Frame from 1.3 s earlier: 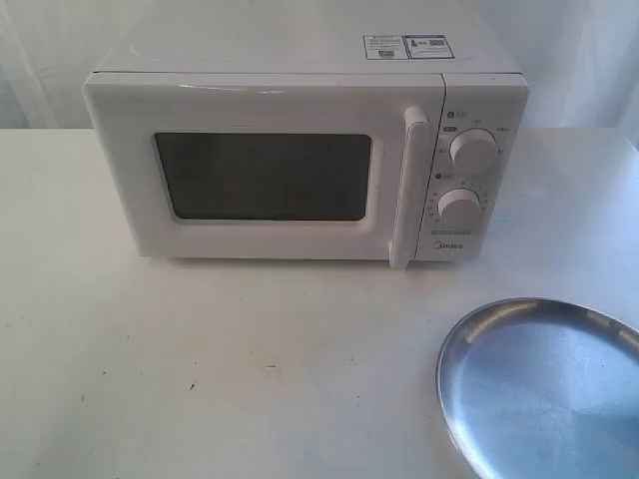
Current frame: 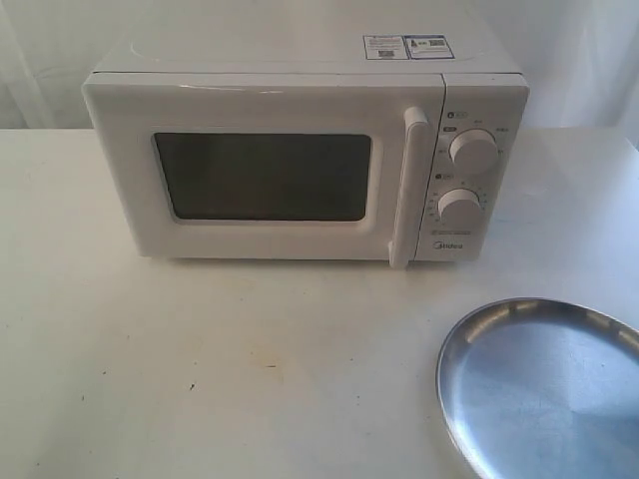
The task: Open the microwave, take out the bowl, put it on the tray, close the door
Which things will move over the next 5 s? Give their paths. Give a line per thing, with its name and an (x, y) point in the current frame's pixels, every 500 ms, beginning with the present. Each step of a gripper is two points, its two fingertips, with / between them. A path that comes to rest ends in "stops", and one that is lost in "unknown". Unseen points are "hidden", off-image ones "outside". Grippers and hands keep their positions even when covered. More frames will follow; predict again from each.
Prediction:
robot's right gripper: outside outside (479, 161)/(479, 161) (411, 188)/(417, 181) (404, 182)/(426, 156) (384, 190)/(398, 173) (382, 198)/(394, 180) (389, 197)/(399, 179) (333, 235)/(333, 235) (399, 208)/(399, 208) (419, 208)/(439, 184)

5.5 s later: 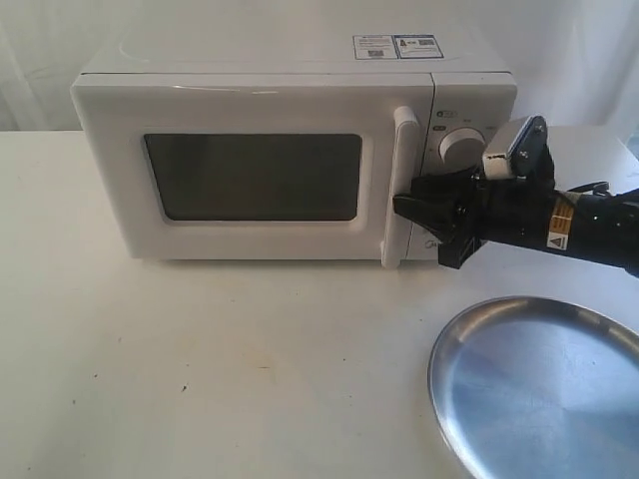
white microwave door: (257, 170) (252, 170) (251, 170) (249, 183) (248, 203) (244, 214) (234, 224) (232, 227) (231, 228) (224, 237) (153, 271)
robot's right gripper: (387, 203)/(402, 185) (379, 212)/(395, 192) (356, 224)/(374, 206) (343, 253)/(347, 242) (348, 287)/(351, 275) (351, 314)/(356, 284) (369, 302)/(369, 301) (485, 297)/(485, 297) (410, 225)/(410, 225) (317, 241)/(317, 241) (259, 309)/(259, 309)

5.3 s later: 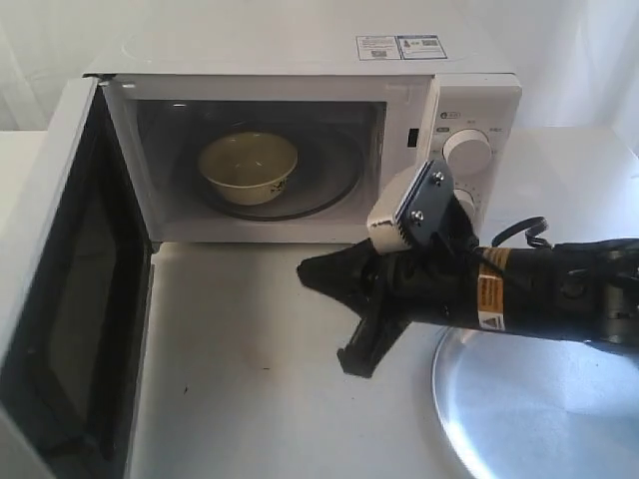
cream ceramic bowl: (248, 168) (248, 168) (248, 168) (345, 222) (442, 275) (539, 329) (547, 353) (555, 377) (552, 370) (537, 359) (533, 362)
robot's right gripper: (297, 277)/(297, 276) (248, 214)/(261, 193) (229, 202)/(247, 166) (229, 194)/(232, 190) (247, 208)/(251, 204) (484, 346)/(490, 343) (510, 390)/(515, 387) (494, 401)/(499, 397) (501, 416)/(506, 412) (487, 405)/(494, 398) (515, 360)/(523, 356)

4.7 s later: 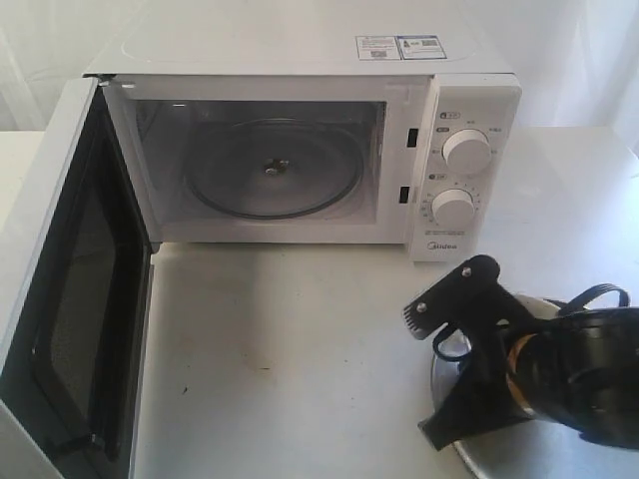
white microwave door: (72, 304) (72, 304) (72, 304) (72, 304) (72, 304) (72, 304) (234, 226) (249, 191) (259, 171) stops
cream ceramic bowl: (529, 355) (536, 367) (543, 379) stops
robot's right gripper: (472, 383)/(476, 379) (507, 369)/(532, 358) (274, 352)/(311, 307) (101, 103)/(101, 103) outside outside (248, 77)/(248, 77) (344, 35)/(344, 35) outside (361, 154)/(361, 154) (506, 195)/(506, 195)

